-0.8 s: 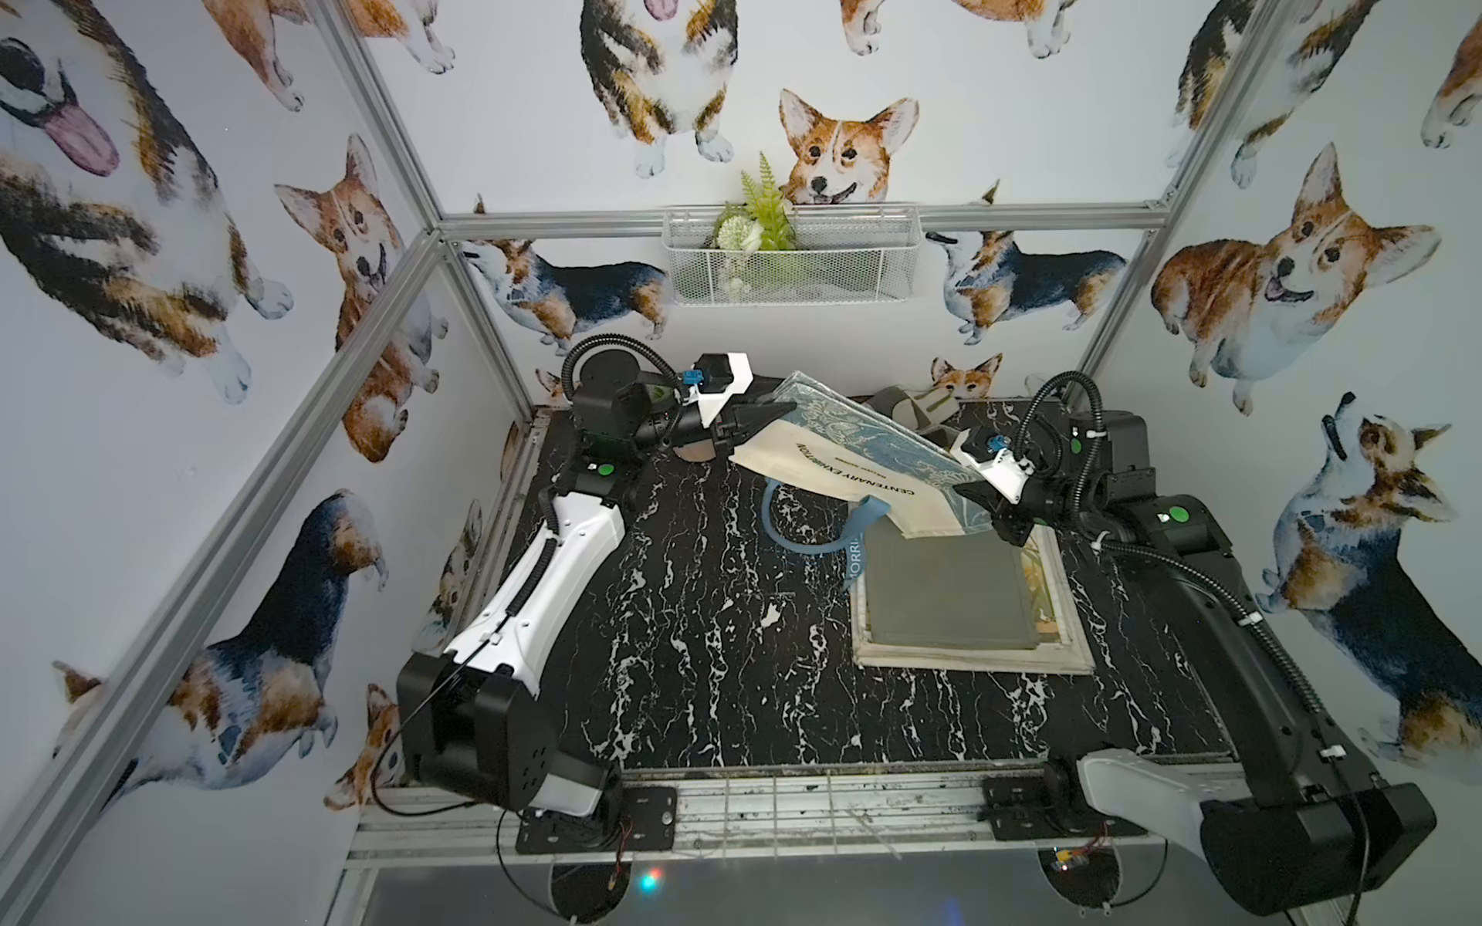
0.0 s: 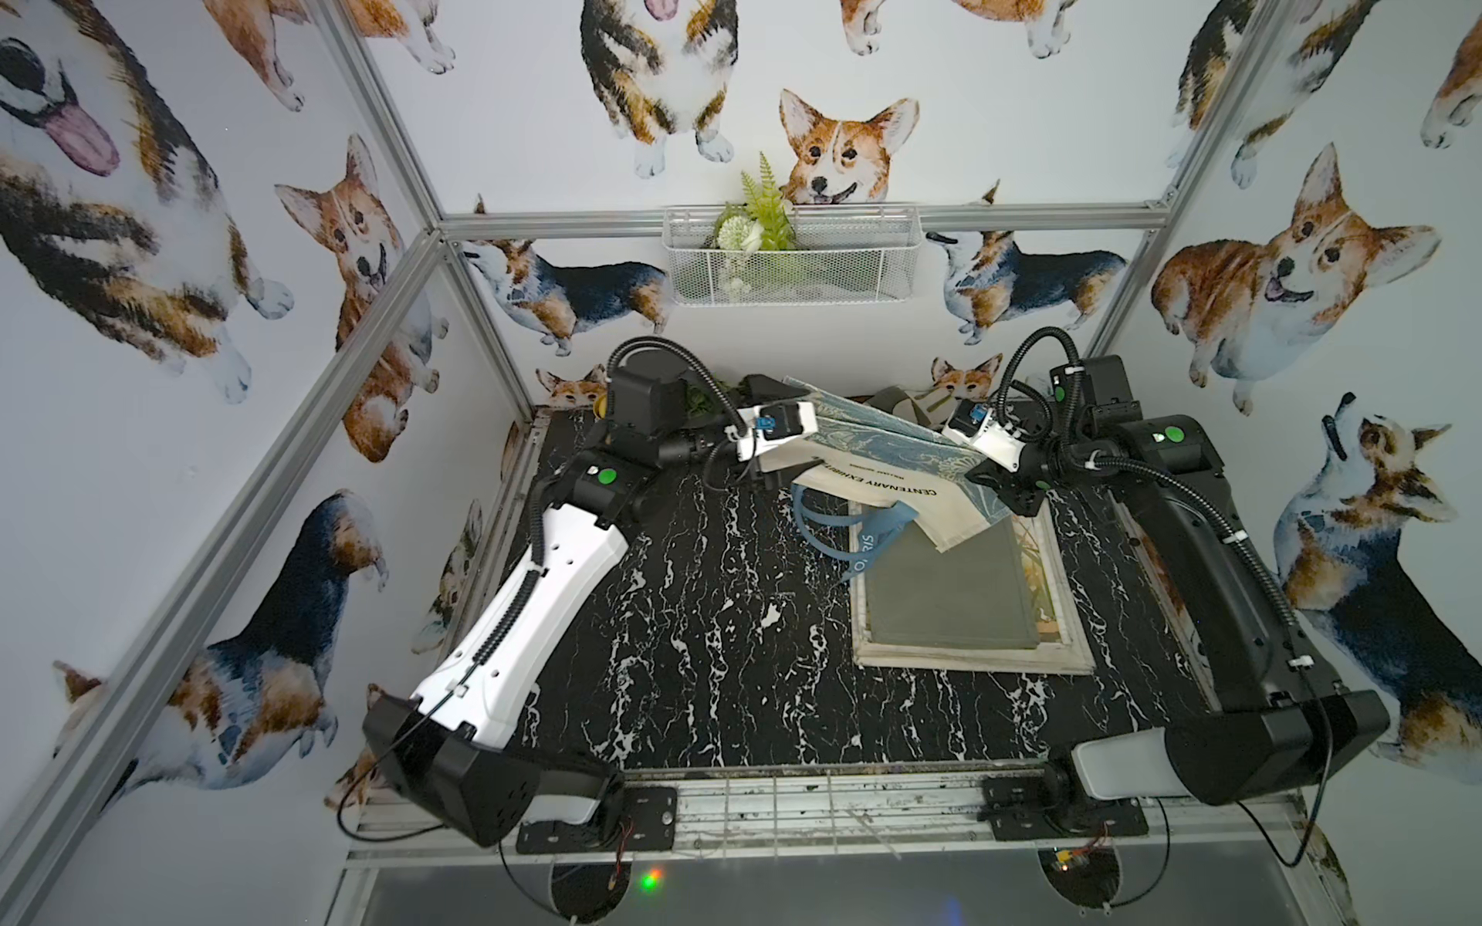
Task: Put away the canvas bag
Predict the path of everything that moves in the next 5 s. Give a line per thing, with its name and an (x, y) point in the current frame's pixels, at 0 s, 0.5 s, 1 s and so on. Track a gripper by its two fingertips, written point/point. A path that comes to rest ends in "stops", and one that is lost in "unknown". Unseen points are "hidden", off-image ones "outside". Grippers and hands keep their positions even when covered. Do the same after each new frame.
cream and blue canvas bag with blue handles: (887, 472) (902, 486) (913, 498) (901, 494) (882, 474) (887, 464) (901, 465) (919, 424) (945, 375) (974, 387) (972, 454)
robot's left gripper: (807, 396)/(819, 459) (878, 405)/(879, 470) (887, 422)/(887, 456) (844, 430)/(844, 433) (829, 414)/(830, 417) (827, 416)/(833, 446) (849, 434)/(849, 435) (853, 378)/(854, 380) (876, 344)/(878, 346) (927, 363)/(929, 365) (988, 495)/(989, 497)
robot's right gripper: (970, 478)/(971, 476) (969, 483)/(970, 481) (966, 488)/(967, 486) (947, 512)/(964, 478) (925, 491)/(944, 457) (942, 450)/(943, 447) (945, 450)/(946, 446) (962, 449)/(1008, 416) (1016, 436)/(1072, 432) (1066, 451)/(1114, 473) (1092, 445)/(1136, 475)

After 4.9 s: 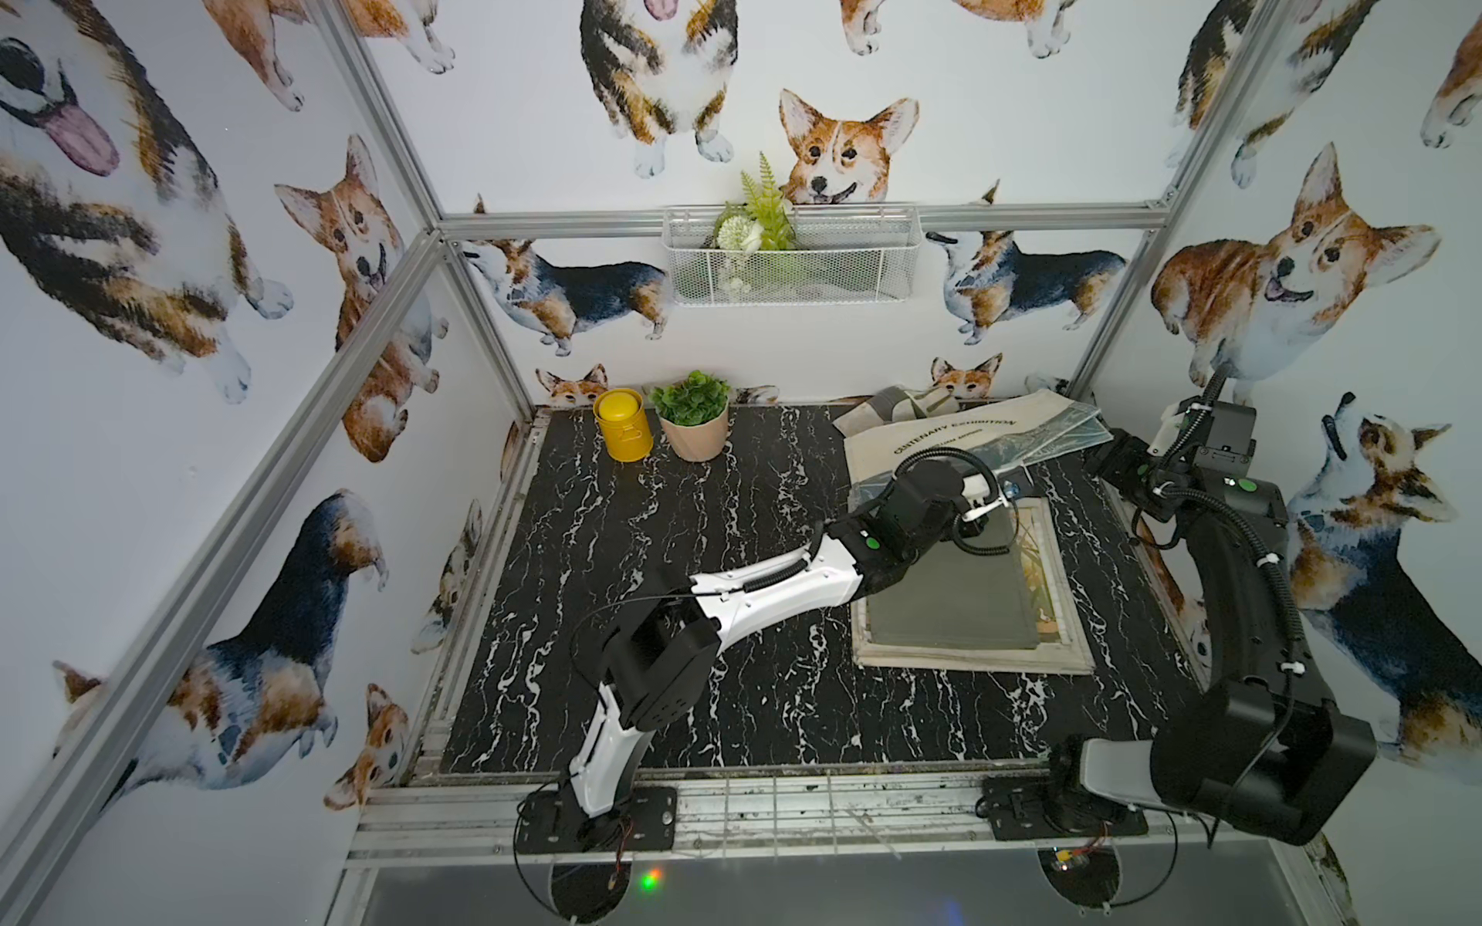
cream and blue canvas bag with blue handles: (972, 444) (972, 494) (971, 544) (970, 574) (970, 574) (968, 576) (961, 576) (949, 575) stops
robot's left gripper: (979, 472)/(980, 474) (995, 547)/(996, 549) (983, 545)/(998, 598) (927, 503)/(950, 551) (859, 503)/(896, 523) (828, 522)/(867, 539) (812, 514)/(853, 531) (767, 491)/(810, 503) (674, 479)/(727, 485) (561, 563)/(619, 552) (579, 540)/(636, 535)
robot's right gripper: (1089, 450)/(1133, 480) (1124, 458)/(1174, 492) (1109, 472)/(1157, 504) (1068, 491)/(1105, 518) (1019, 542)/(1058, 565) (968, 551)/(1007, 566) (934, 563)/(976, 569) (901, 562)/(942, 559) (933, 523)/(988, 516) (968, 533)/(1025, 535) (978, 542)/(1034, 542)

